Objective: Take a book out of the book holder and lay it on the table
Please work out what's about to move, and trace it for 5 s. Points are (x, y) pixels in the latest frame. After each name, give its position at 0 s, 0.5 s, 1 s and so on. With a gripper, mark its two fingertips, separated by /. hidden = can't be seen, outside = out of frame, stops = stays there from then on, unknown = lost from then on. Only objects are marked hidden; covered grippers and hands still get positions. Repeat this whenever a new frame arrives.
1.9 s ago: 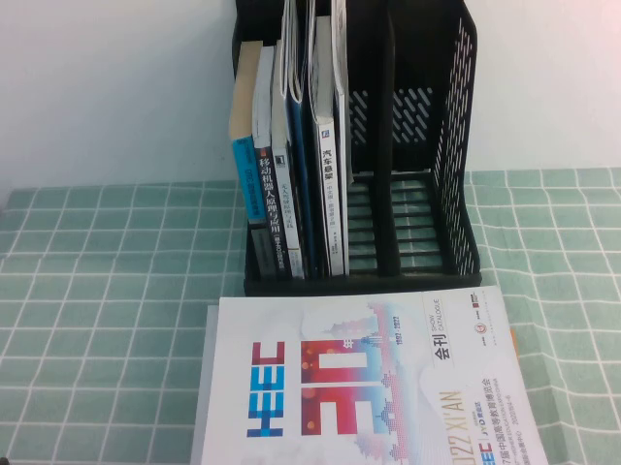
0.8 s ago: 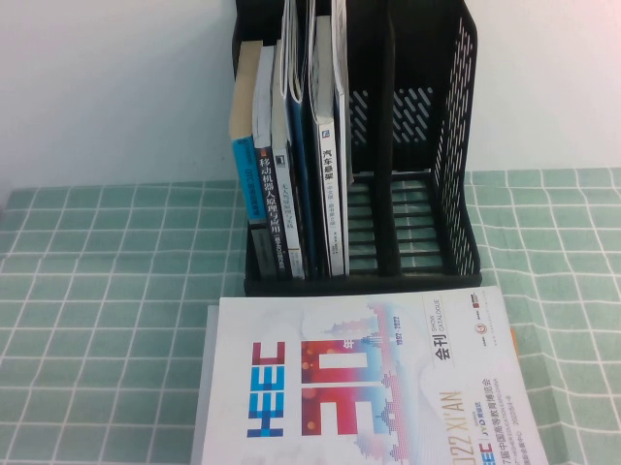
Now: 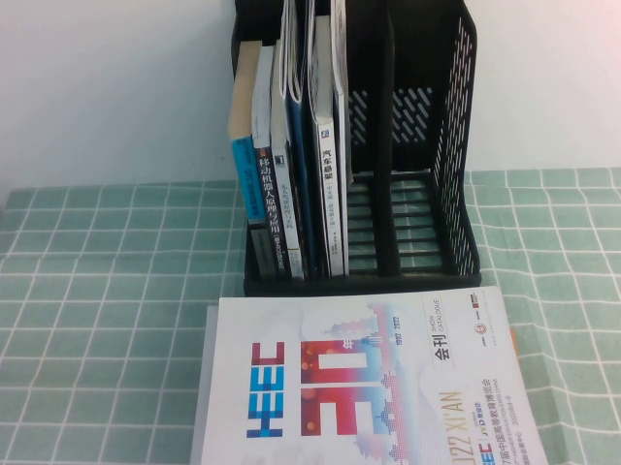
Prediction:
magazine with portrait cover: (343, 131) (343, 131) (343, 131) (343, 131) (343, 131) (343, 131) (364, 131) (385, 131) (399, 131) stops
blue book with white spine: (328, 145) (328, 145) (328, 145) (328, 145) (328, 145) (328, 145) (349, 145) (370, 145) (383, 145) (383, 145) (388, 147)
robot's left gripper: outside outside (196, 167)/(196, 167) (336, 140)/(336, 140) (370, 120)/(370, 120) (320, 129)/(320, 129) (327, 118)/(327, 118) (349, 120)/(349, 120) (348, 128)/(348, 128) (343, 127)/(343, 127) (341, 138)/(341, 138)
robot's right gripper: outside outside outside (567, 283)/(567, 283) (537, 227)/(537, 227) (573, 176)/(573, 176) (430, 244)/(431, 243) (398, 219)/(416, 191) (386, 192)/(408, 169) (416, 151)/(442, 133) (419, 84)/(446, 69)

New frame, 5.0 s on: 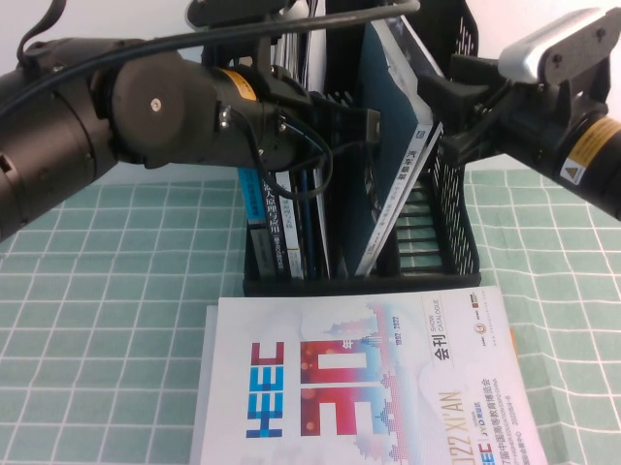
magazine with portrait cover: (403, 133) (378, 131) (359, 131) (348, 132) (343, 133) (342, 134) (342, 134) (337, 134) (347, 131) (378, 114) (419, 63)
blue book with white spine: (388, 147) (366, 146) (345, 146) (327, 147) (319, 147) (315, 147) (313, 147) (307, 149) (315, 146) (321, 146) (321, 147)
robot's left gripper: (341, 138)/(341, 138) (347, 120)/(347, 120) (350, 93)/(350, 93) (346, 56)/(346, 56) (341, 51)/(341, 51) (331, 45)/(331, 45) (329, 50)/(329, 50) (329, 55)/(329, 55) (328, 57)/(328, 57) (319, 58)/(319, 58) outside
robot's right gripper: (419, 84)/(446, 69) (339, 108)/(362, 90) (357, 98)/(379, 84) (335, 105)/(338, 104) (330, 161)/(349, 145) (332, 190)/(348, 177) (330, 187)/(360, 167) (317, 196)/(348, 176) (340, 183)/(348, 178) (369, 81)/(372, 80) outside

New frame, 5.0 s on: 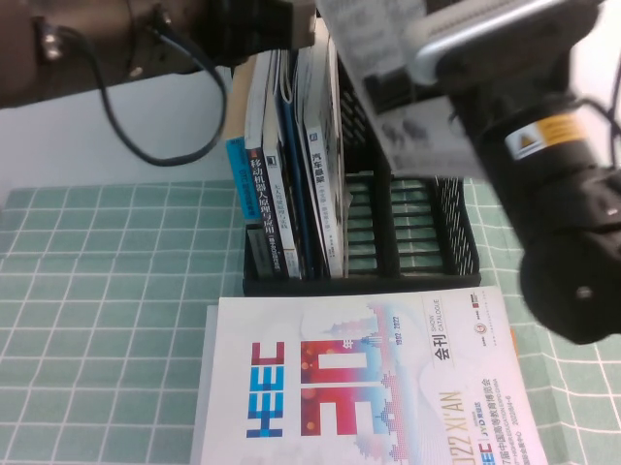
magazine with portrait cover: (419, 63) (412, 92) (325, 203) (361, 346) (359, 378) (361, 384) stops
robot's left gripper: outside (184, 10)/(184, 10) (113, 26)/(113, 26) (123, 61)/(123, 61) (123, 70)/(124, 70) (124, 77)/(124, 77) (111, 70)/(112, 70) (126, 253)/(126, 253) (109, 323)/(109, 323) (110, 427)/(110, 427) (10, 423)/(10, 423)
robot's right gripper: outside (385, 6)/(387, 1) (351, 260)/(351, 256) (323, 391)/(323, 388) (326, 461)/(323, 439) (310, 442)/(314, 392) (602, 220)/(603, 220) outside outside outside outside

